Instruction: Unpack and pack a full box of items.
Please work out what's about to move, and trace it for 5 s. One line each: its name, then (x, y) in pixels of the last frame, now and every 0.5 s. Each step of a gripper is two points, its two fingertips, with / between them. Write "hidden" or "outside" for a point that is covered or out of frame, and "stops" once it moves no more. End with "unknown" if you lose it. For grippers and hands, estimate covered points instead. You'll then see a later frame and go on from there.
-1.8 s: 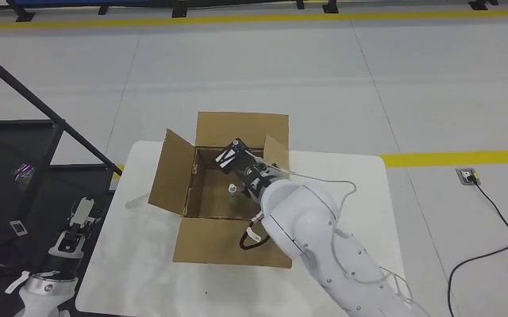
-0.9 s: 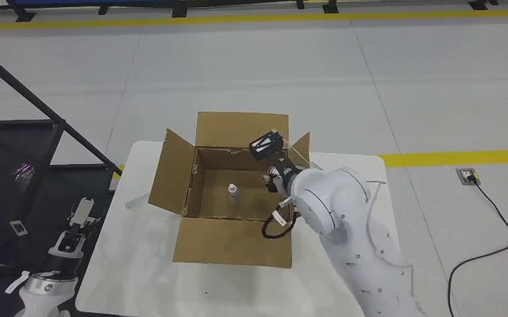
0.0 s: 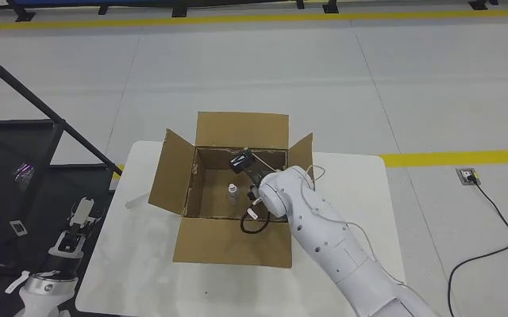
clear tape strip: (154, 196) (154, 196) (154, 196) (154, 196) (156, 196) (160, 195) (164, 194) stops
robot's left gripper: (91, 202)/(88, 200) (91, 202)/(88, 200) (93, 201)/(91, 198) (105, 195)/(121, 191) (144, 186)/(169, 187) (171, 192)/(199, 200) (189, 197)/(213, 199) (194, 198)/(219, 199) (182, 192)/(205, 194) (146, 224)/(157, 233) (181, 256)/(191, 275)
robot's right gripper: (251, 191)/(260, 184) (248, 195)/(264, 185) (245, 194)/(263, 182) (226, 195)/(264, 167) (267, 173)/(313, 154) (283, 177)/(315, 172) (242, 196)/(263, 181) (237, 194)/(264, 183) (234, 191)/(260, 176) (229, 193)/(256, 176) (265, 129)/(296, 132)

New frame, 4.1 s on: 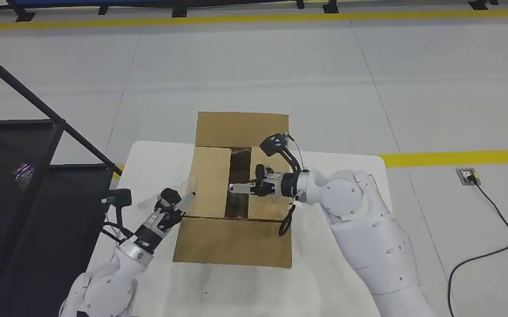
robot's left gripper: (173, 192)/(195, 194) (152, 234)/(161, 245) (184, 257)/(192, 277) (182, 246)/(186, 269) (181, 238)/(184, 256) (179, 219)/(184, 227) (183, 202)/(198, 201) (194, 199)/(216, 197) (196, 197)/(218, 195) (190, 195)/(210, 191) (137, 214)/(146, 197)
robot's right gripper: (232, 189)/(258, 173) (232, 183)/(261, 169) (270, 125)/(301, 131) (269, 128)/(295, 137) (275, 120)/(290, 132) (280, 129)/(284, 137) (268, 133)/(283, 140) (259, 138)/(278, 148) (254, 161)/(273, 167) (257, 170)/(276, 179) (258, 169)/(277, 179)

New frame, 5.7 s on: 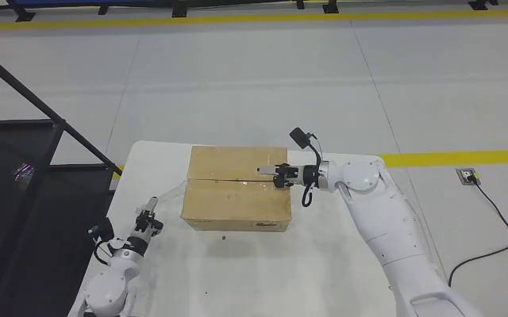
clear tape strip: (164, 193) (162, 197) (153, 191) (145, 184) (146, 172) (165, 158) (197, 160) (215, 166) stops
robot's left gripper: (155, 223)/(154, 196) (170, 212)/(163, 184) (170, 197)/(158, 170) (156, 182)/(144, 159) (157, 172)/(146, 149) (168, 166)/(164, 146) (182, 167)/(186, 150) (193, 168)/(199, 153) (153, 163)/(141, 142) (146, 167)/(140, 147) (186, 162)/(179, 137)

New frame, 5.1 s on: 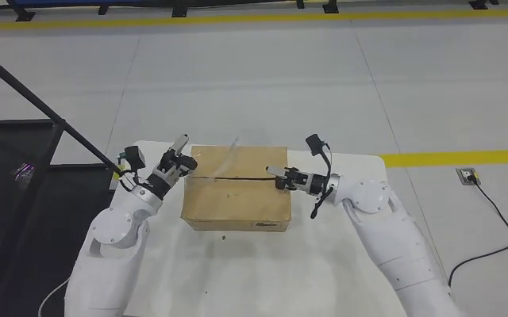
clear tape strip: (218, 168) (218, 168) (219, 168) (220, 169) (225, 170) (231, 170) (236, 177) stops
robot's left gripper: (191, 160)/(185, 135) (205, 161)/(204, 135) (211, 161)/(220, 139) (209, 157)/(218, 137) (215, 158)/(228, 140) (223, 158)/(236, 143) (225, 162)/(239, 150) (201, 168)/(208, 155) (204, 175)/(211, 158) (204, 174)/(209, 157) (201, 172)/(203, 155)
robot's right gripper: (267, 168)/(278, 179) (267, 166)/(277, 179) (269, 166)/(278, 179) (268, 165)/(277, 179) (267, 166)/(276, 179) (268, 166)/(277, 178) (272, 165)/(279, 177) (273, 161)/(281, 172) (275, 159)/(282, 168) (272, 157)/(278, 164) (249, 144)/(258, 165)

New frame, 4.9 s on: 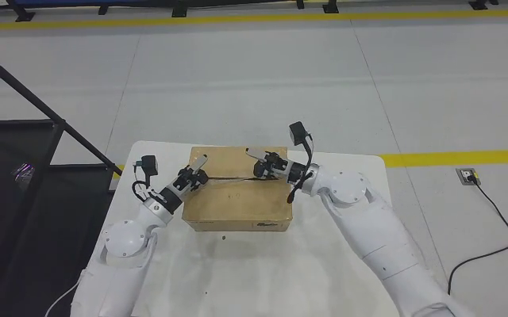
cardboard box: (238, 189) (238, 189) (238, 189) (241, 190) (250, 190) (250, 190) (250, 190) (249, 191) (248, 191) (248, 192) (252, 193)
clear tape strip: (237, 179) (237, 179) (237, 179) (240, 181) (248, 181) (248, 181) (248, 181) (247, 182) (246, 183) (246, 184) (250, 185)
robot's left gripper: (202, 172)/(205, 155) (191, 170)/(189, 151) (174, 177)/(170, 155) (185, 184)/(182, 162) (193, 187)/(188, 165) (172, 188)/(158, 168) (162, 196)/(146, 176) (166, 196)/(151, 177) (171, 195)/(158, 175) (173, 193)/(160, 173) (174, 192)/(162, 172)
robot's right gripper: (248, 149)/(257, 167) (246, 149)/(259, 170) (245, 153)/(258, 171) (233, 159)/(249, 176) (220, 163)/(238, 179) (195, 171)/(218, 186) (183, 170)/(206, 188) (183, 172)/(205, 190) (210, 164)/(230, 184) (224, 161)/(242, 180) (233, 164)/(253, 183)

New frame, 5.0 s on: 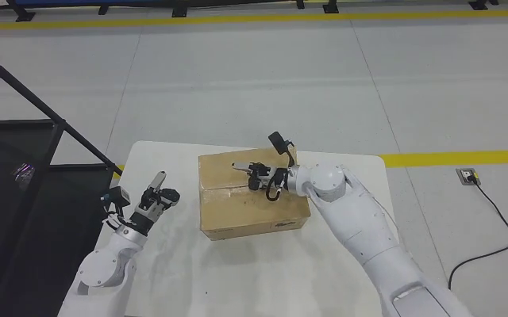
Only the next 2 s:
robot's left gripper: (174, 192)/(162, 172) (175, 192)/(163, 172) (172, 193)/(159, 173) (167, 189)/(152, 170) (163, 188)/(147, 170)
robot's right gripper: (233, 164)/(253, 183) (254, 159)/(273, 181) (269, 154)/(285, 179) (285, 147)/(296, 171) (301, 144)/(303, 163)

